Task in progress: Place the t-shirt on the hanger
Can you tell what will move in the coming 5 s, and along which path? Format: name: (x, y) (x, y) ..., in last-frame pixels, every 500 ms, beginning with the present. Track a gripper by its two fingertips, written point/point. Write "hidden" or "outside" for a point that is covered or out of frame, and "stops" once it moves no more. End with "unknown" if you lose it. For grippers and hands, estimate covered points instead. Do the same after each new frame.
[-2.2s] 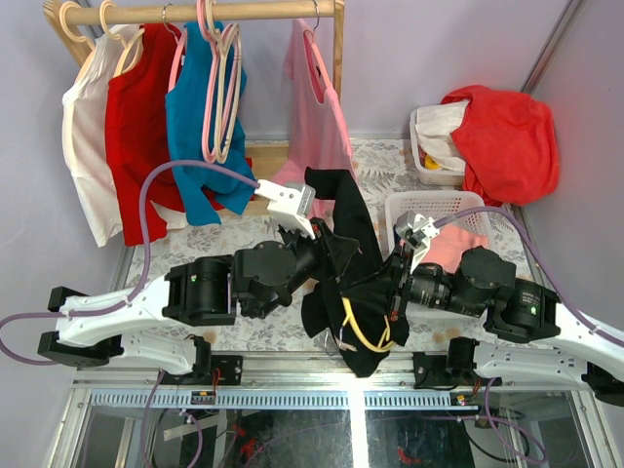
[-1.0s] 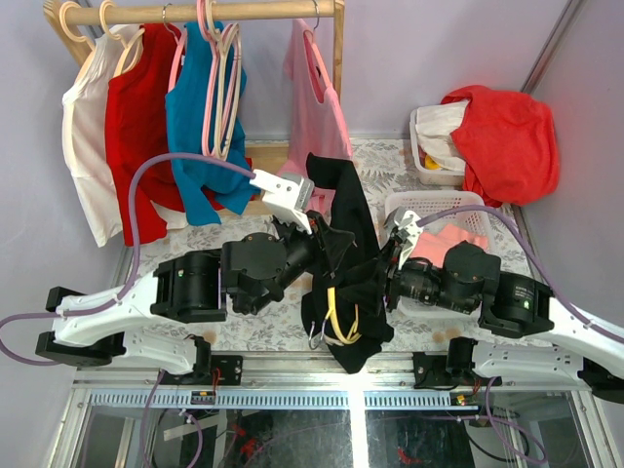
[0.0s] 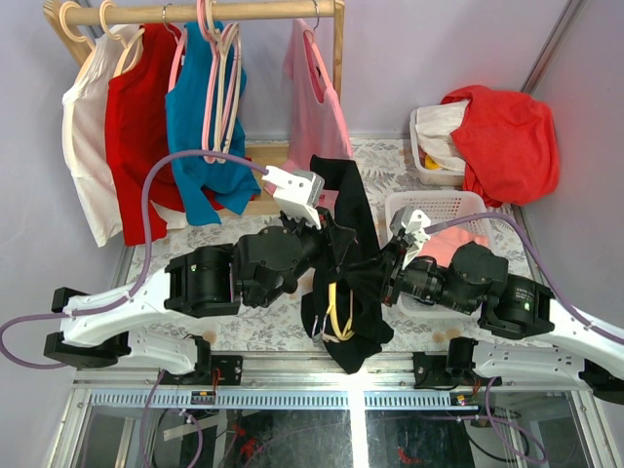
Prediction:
black t-shirt: (347, 267) (345, 259) (328, 234) (325, 230) (324, 232) (325, 234) (330, 237) (335, 239) (338, 240) (334, 239) (337, 234)
yellow hanger: (338, 259) (334, 250) (320, 227) (322, 223) (318, 226) (324, 232) (334, 238) (339, 239) (342, 240) (340, 235) (337, 229)
robot's left gripper: (348, 225)/(351, 226) (345, 211)/(348, 212) (326, 182)/(329, 182) (328, 178)/(331, 179) (321, 182)/(325, 182) (325, 182)/(328, 182) (337, 189)/(340, 189) (344, 220)/(354, 222) (349, 224)/(353, 225) (349, 236)/(359, 239) (350, 239)/(352, 240)
robot's right gripper: (342, 273)/(343, 270) (342, 276)/(344, 272) (347, 309)/(353, 293) (325, 307)/(331, 289) (317, 297)/(321, 285) (325, 300)/(325, 300) (336, 305)/(336, 305) (344, 301)/(344, 301) (345, 302)/(345, 302) (347, 301)/(347, 301) (342, 301)/(344, 290)

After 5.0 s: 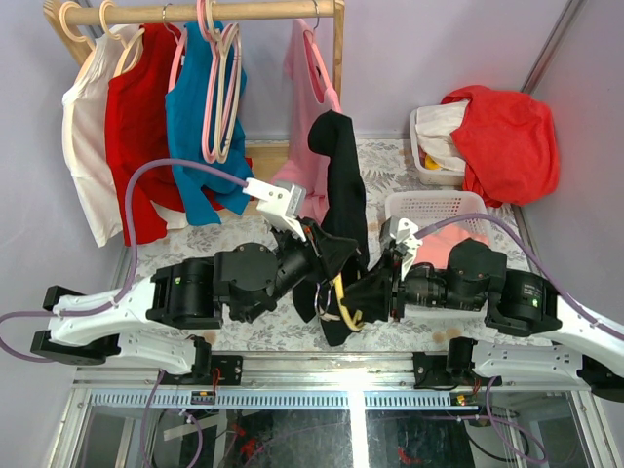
black t-shirt: (337, 234) (331, 229) (317, 212) (308, 201) (307, 203) (306, 203) (303, 203) (296, 204) stops
yellow hanger: (338, 229) (320, 218) (307, 206) (299, 199) (298, 201) (296, 202) (293, 202) (283, 203) (282, 201) stops
robot's left gripper: (351, 238)/(353, 238) (329, 231)/(331, 231) (311, 208)/(312, 208) (314, 210)/(316, 210) (309, 213)/(311, 213) (310, 212)/(312, 213) (303, 215)/(304, 215) (298, 216)/(300, 216) (295, 212)/(297, 212) (294, 213)/(296, 213) (297, 208)/(299, 209)
robot's right gripper: (342, 301)/(344, 292) (361, 284)/(368, 270) (343, 281)/(356, 268) (334, 270)/(350, 259) (346, 258)/(359, 252) (340, 259)/(352, 254) (351, 261)/(351, 261) (343, 271)/(343, 271) (341, 274)/(341, 274) (339, 275)/(339, 275) (348, 270)/(348, 270)

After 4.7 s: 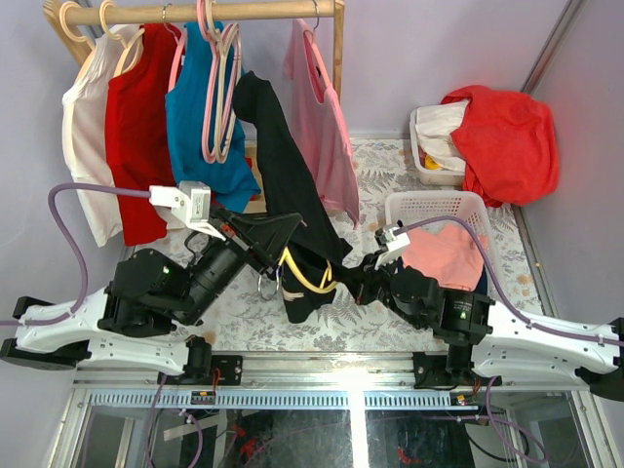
black t-shirt: (294, 201) (295, 203) (295, 205) (294, 208) (293, 210) (285, 208) (283, 209) (282, 208) (286, 208) (294, 214) (295, 222)
yellow hanger: (279, 196) (281, 199) (283, 202) (281, 205) (281, 206) (268, 202) (266, 203) (264, 203) (269, 203) (280, 209) (282, 214)
robot's left gripper: (294, 211)/(295, 212) (295, 213)/(296, 213) (299, 217)/(300, 218) (297, 218)/(298, 219) (296, 218)/(298, 219) (282, 215)/(284, 216) (281, 217)/(282, 218) (276, 217)/(278, 218) (285, 220)/(286, 221) (299, 218)/(300, 219) (275, 215)/(276, 217)
robot's right gripper: (341, 273)/(341, 273) (344, 272)/(344, 272) (337, 276)/(337, 276) (335, 280)/(335, 280) (336, 283)/(336, 283) (331, 284)/(331, 284) (326, 282)/(326, 282) (325, 281)/(325, 281) (323, 284)/(323, 284) (321, 305)/(321, 305) (329, 300)/(329, 300)

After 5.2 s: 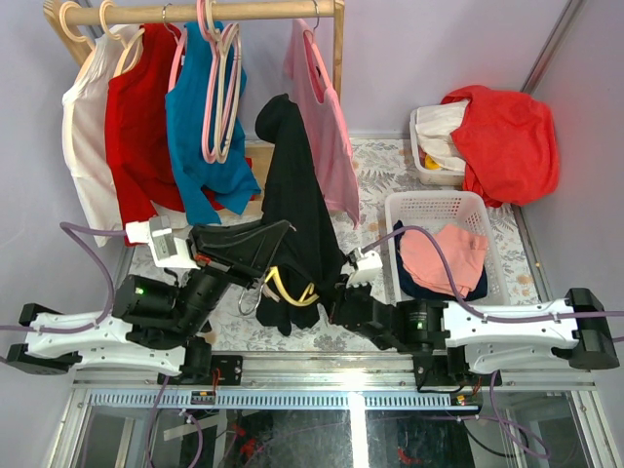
black t-shirt: (295, 223) (291, 225) (292, 228) (290, 227) (279, 231) (273, 234) (262, 233) (258, 232) (258, 231) (260, 228) (271, 232)
yellow hanger: (283, 214) (278, 216) (280, 219) (283, 214) (272, 216) (264, 219) (253, 217) (251, 215) (253, 214) (257, 213) (267, 214)
robot's left gripper: (279, 218)/(280, 219) (267, 215)/(267, 216) (278, 213)/(279, 215) (281, 202)/(283, 203) (262, 187)/(264, 186) (258, 186)/(260, 185) (241, 179)/(242, 178) (248, 180)/(249, 179) (251, 183)/(252, 183) (253, 176)/(254, 176) (260, 178)/(261, 177)
robot's right gripper: (325, 296)/(325, 296) (321, 302)/(321, 302) (318, 321)/(318, 321) (337, 312)/(337, 312) (335, 309)/(335, 309) (309, 326)/(309, 326) (292, 331)/(292, 331) (284, 326)/(284, 326) (287, 327)/(287, 327) (288, 330)/(288, 330) (310, 330)/(310, 330)

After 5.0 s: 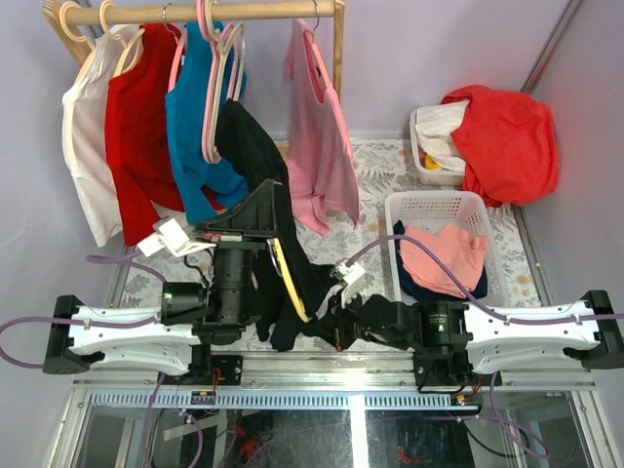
black t-shirt: (272, 232) (283, 232) (279, 255) (277, 279) (293, 290) (294, 303) (291, 304) (289, 300) (294, 296) (322, 300) (343, 305)
yellow hanger: (268, 214) (289, 213) (275, 232) (261, 248) (281, 256) (286, 262) (284, 262) (282, 260) (293, 259) (329, 263) (354, 267)
robot's left gripper: (263, 178)/(264, 178) (301, 186)/(303, 186) (286, 203)/(287, 202) (264, 222)/(265, 221) (285, 226)/(286, 225) (291, 234)/(292, 233) (290, 234)/(291, 233) (286, 233)/(287, 232) (286, 231)/(286, 231) (261, 218)/(274, 212) (239, 229)/(266, 228)
robot's right gripper: (311, 329)/(311, 329) (307, 320)/(307, 320) (314, 282)/(314, 282) (299, 303)/(299, 303) (303, 304)/(305, 302) (299, 307)/(302, 303) (292, 308)/(299, 300) (290, 302)/(298, 295) (307, 291)/(309, 290) (350, 300)/(353, 297) (381, 309)/(383, 307)

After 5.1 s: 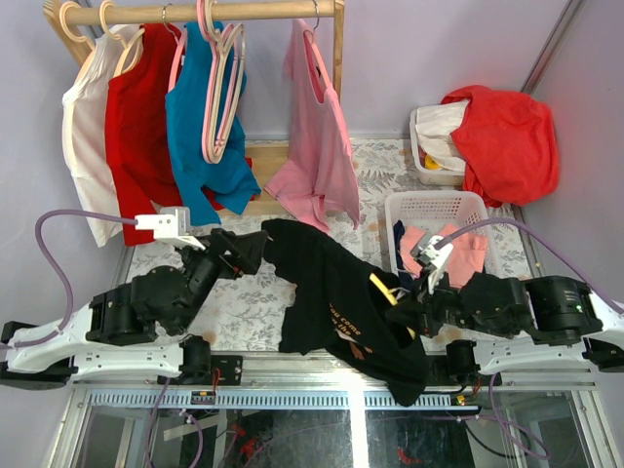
black t-shirt: (346, 306) (357, 311) (358, 307) (355, 300) (345, 298) (344, 300) (337, 288) (329, 280) (321, 275) (315, 254) (302, 241)
yellow hanger: (358, 268) (367, 270) (375, 269) (385, 267) (387, 268) (366, 257) (345, 242) (329, 237) (321, 229) (314, 204) (297, 190)
robot's left gripper: (237, 232)/(265, 232) (263, 239)/(299, 250) (289, 236)/(302, 240) (260, 216)/(260, 216) (232, 219)/(232, 219) (221, 206)/(234, 202) (289, 217)/(304, 218) (327, 231)/(341, 231) (332, 225)/(338, 224) (339, 201)/(339, 201) (321, 192)/(322, 192)
robot's right gripper: (386, 311)/(387, 309) (399, 315)/(400, 312) (404, 315)/(406, 312) (411, 311)/(412, 308) (405, 309)/(407, 306) (383, 294)/(385, 292) (365, 273)/(368, 271) (352, 269)/(354, 266) (340, 266)/(342, 263) (340, 253)/(346, 247) (389, 253)/(407, 235)

